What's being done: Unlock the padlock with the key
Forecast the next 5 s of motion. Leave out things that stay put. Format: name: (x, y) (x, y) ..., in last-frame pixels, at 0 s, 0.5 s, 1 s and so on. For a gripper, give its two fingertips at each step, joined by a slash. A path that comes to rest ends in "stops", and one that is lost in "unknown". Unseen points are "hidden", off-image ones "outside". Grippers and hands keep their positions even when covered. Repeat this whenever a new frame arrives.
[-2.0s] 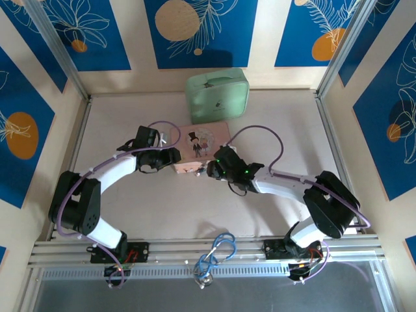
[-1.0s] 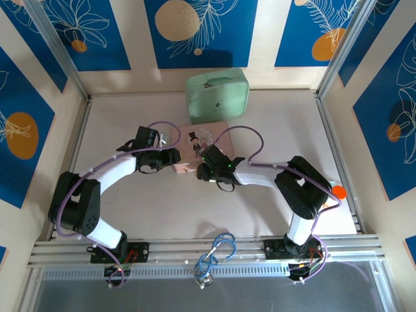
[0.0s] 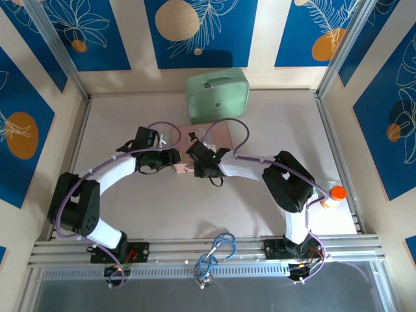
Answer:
right gripper: (196, 172)/(196, 170) (196, 175)/(196, 172) (197, 174)/(197, 172) (198, 174)/(198, 171) (198, 172)/(198, 170) (199, 172)/(199, 168) (207, 175)/(205, 167) (203, 175)/(201, 167) (198, 172)/(197, 168) (194, 172)/(192, 169) (194, 173)/(193, 169)

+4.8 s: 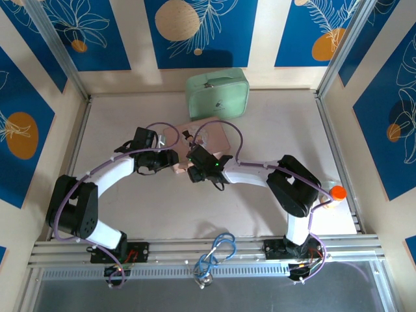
right gripper: (193, 172)/(192, 169) (196, 173)/(194, 169) (196, 172)/(194, 169) (195, 172)/(193, 169) (195, 172)/(193, 169) (195, 172)/(194, 169) (197, 177)/(193, 170) (203, 172)/(199, 164) (217, 153)/(214, 148) (229, 142)/(227, 137) (228, 145)/(227, 140)

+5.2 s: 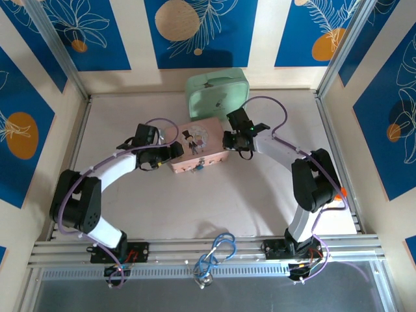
right gripper: (228, 146)/(227, 142) (225, 157)/(224, 153) (207, 167)/(206, 161) (188, 177)/(187, 169) (187, 177)/(185, 171) stops

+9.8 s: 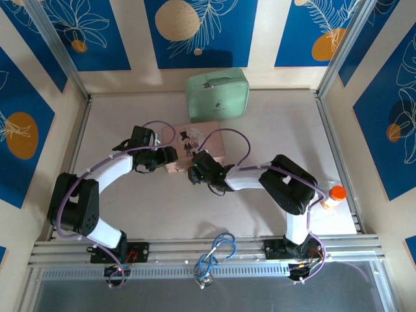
small blue padlock: hidden hidden (192, 170) (193, 170) (193, 170) (196, 171) (202, 172) (209, 174) (204, 189) (202, 195) (202, 196)
small silver key: (187, 172) (187, 172) (187, 173) (187, 173) (188, 173) (190, 173) (197, 174) (203, 175) (200, 192) (198, 199) (197, 200)
right gripper: (192, 173)/(191, 168) (191, 172)/(191, 167) (191, 173)/(191, 168) (191, 173)/(191, 169) (191, 173)/(191, 169) (193, 173)/(194, 169) (200, 174)/(200, 171) (206, 175)/(207, 172) (203, 191)/(203, 187) (206, 195)/(205, 190) (213, 192)/(210, 185)

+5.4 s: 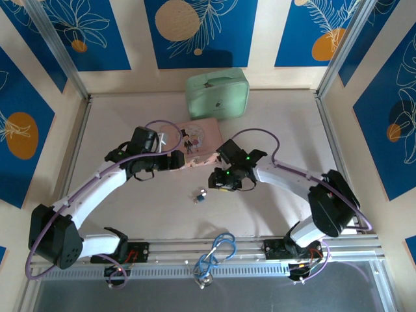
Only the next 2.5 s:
left gripper: (170, 166)/(167, 163) (160, 144)/(156, 142) (127, 142)/(135, 142) (105, 140)/(138, 138) (107, 150)/(139, 150) (111, 148)/(143, 147)
right gripper: (219, 190)/(214, 181) (242, 172)/(239, 160) (278, 160)/(302, 144) (269, 148)/(297, 140) (263, 145)/(289, 137) (263, 145)/(289, 137)

